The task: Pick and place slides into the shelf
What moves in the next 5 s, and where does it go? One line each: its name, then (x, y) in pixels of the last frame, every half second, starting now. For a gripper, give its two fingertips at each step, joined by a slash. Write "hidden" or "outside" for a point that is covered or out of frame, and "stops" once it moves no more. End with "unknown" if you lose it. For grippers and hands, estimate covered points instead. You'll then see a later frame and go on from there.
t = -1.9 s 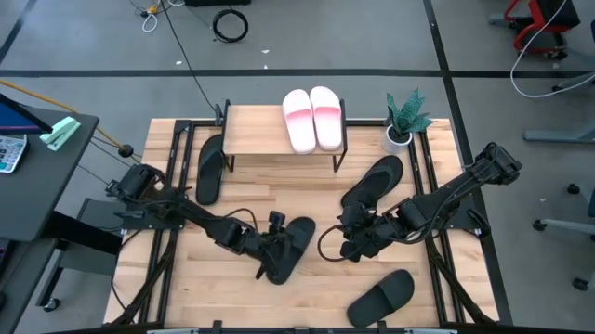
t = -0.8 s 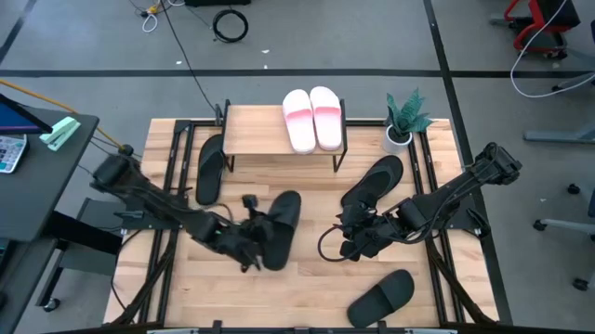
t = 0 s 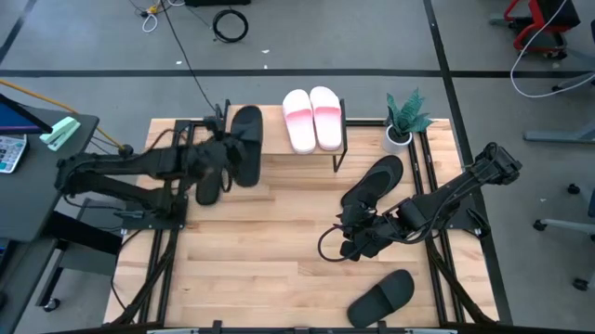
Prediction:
black slide sandal: (246, 146) (242, 129) (246, 125) (239, 124) stops
robot's left gripper: (244, 131)/(244, 132) (238, 114)/(239, 115) (245, 112)/(245, 112) (236, 110)/(237, 111) (233, 108)/(235, 117) (231, 104)/(233, 118) (225, 104)/(224, 116) (273, 169)/(273, 185) (276, 207)/(274, 222) stops
robot's right gripper: (334, 225)/(336, 217) (334, 225)/(336, 217) (334, 225)/(336, 217) (334, 225)/(336, 217) (334, 225)/(336, 217) (334, 225)/(336, 217) (333, 222)/(336, 215) (346, 260)/(349, 253) (378, 273)/(383, 268) (382, 281)/(386, 277) (377, 277)/(381, 272)

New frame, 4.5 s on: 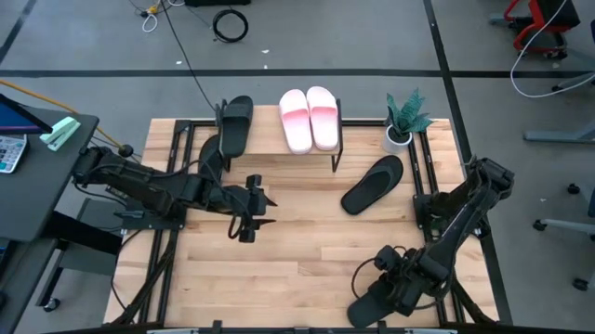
black slide sandal: (381, 299) (381, 299) (381, 299) (381, 299) (381, 299) (382, 299) (382, 300) (382, 300) (382, 299) (384, 295) (395, 285)
robot's right gripper: (382, 281)/(386, 277) (377, 277)/(381, 272) (377, 278)/(381, 273) (377, 277)/(381, 272) (376, 278)/(380, 273) (381, 306)/(386, 302) (387, 313)/(391, 308) (388, 307)/(392, 302) (385, 301)/(390, 293) (389, 290)/(396, 279) (404, 266)/(410, 258)

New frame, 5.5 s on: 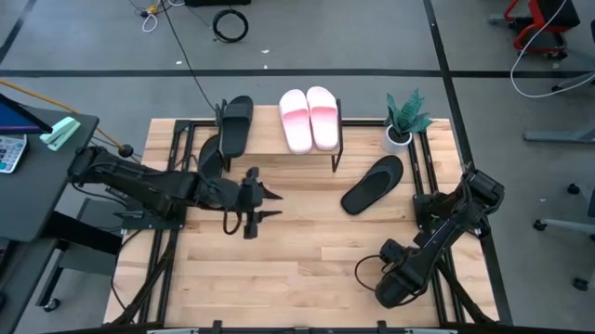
black slide sandal: (405, 276) (337, 237) (290, 183) (272, 127) (263, 116) (268, 118) (267, 119) stops
robot's left gripper: (282, 199)/(282, 211) (240, 170)/(240, 182) (214, 156)/(213, 167) (223, 147)/(225, 153) (231, 144)/(232, 147) stops
robot's right gripper: (409, 258)/(410, 257) (339, 228)/(340, 227) (283, 153)/(283, 152) (267, 112)/(267, 111) (262, 94)/(262, 94) (264, 102)/(265, 98) (263, 103)/(266, 93) (265, 115)/(267, 105) (263, 123)/(266, 113) (260, 126)/(260, 125) (258, 119)/(258, 119)

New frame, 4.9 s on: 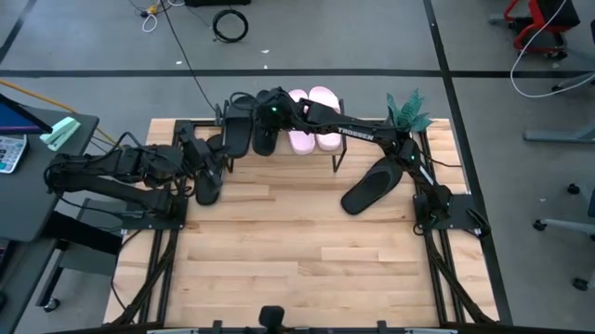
robot's left gripper: (231, 147)/(231, 147) (231, 147)/(231, 147) (231, 147)/(231, 147) (231, 147)/(231, 147) (222, 164)/(223, 165) (203, 170)/(208, 176) (201, 183)/(208, 190) (198, 165)/(207, 169) (203, 158)/(212, 163) stops
robot's right gripper: (256, 119)/(256, 119) (262, 122)/(262, 122) (264, 130)/(264, 130) (259, 128)/(259, 128) (278, 186)/(278, 186) (294, 225)/(294, 225) (299, 232)/(299, 231) (297, 225)/(297, 225) stops

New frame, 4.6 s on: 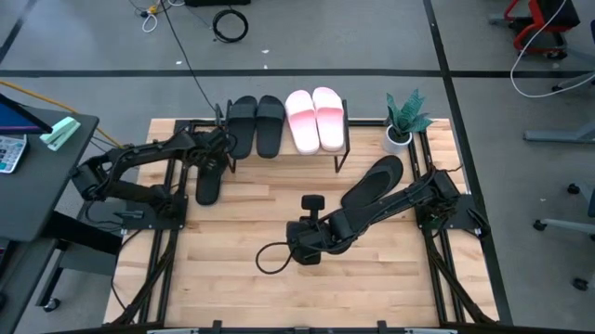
black flip-flop: (211, 170) (211, 170) (207, 189) (221, 217) (237, 222) (245, 209) (250, 205) (249, 211) (248, 211) (247, 213) (242, 227)
robot's left gripper: (199, 156)/(208, 161) (204, 162)/(209, 164) (192, 180)/(192, 180) (208, 203)/(208, 203) (242, 213)/(242, 213) (242, 190)/(244, 192) (240, 206)/(245, 211) (244, 211)/(247, 214) (258, 237)/(258, 237) (256, 239)/(256, 239) (249, 257)/(249, 257)

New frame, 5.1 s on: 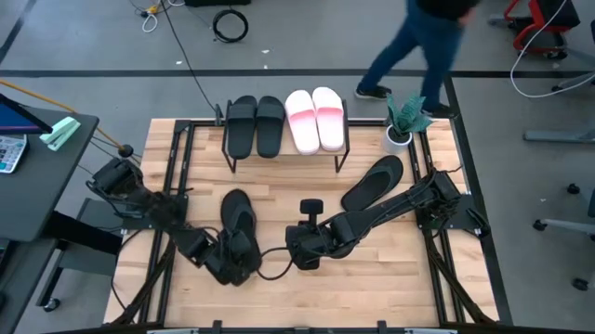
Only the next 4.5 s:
black flip-flop: (241, 231) (238, 242) (238, 242) (242, 240) (247, 238) (248, 238) (252, 229) (264, 201) (266, 195) (266, 196)
robot's left gripper: (248, 261)/(248, 262) (235, 270)/(236, 270) (222, 251)/(222, 251) (224, 232)/(224, 232) (229, 225)/(229, 225) (235, 250)/(235, 250) (242, 257)/(242, 257) (250, 219)/(250, 219) (251, 203)/(251, 204) (251, 209)/(251, 209)
robot's right gripper: (295, 230)/(295, 230) (295, 229)/(295, 229) (295, 229)/(295, 229) (295, 228)/(295, 228) (294, 227)/(294, 226) (295, 226)/(295, 226) (295, 226)/(295, 226) (294, 227)/(294, 226) (300, 239)/(300, 239) (285, 207)/(285, 207)

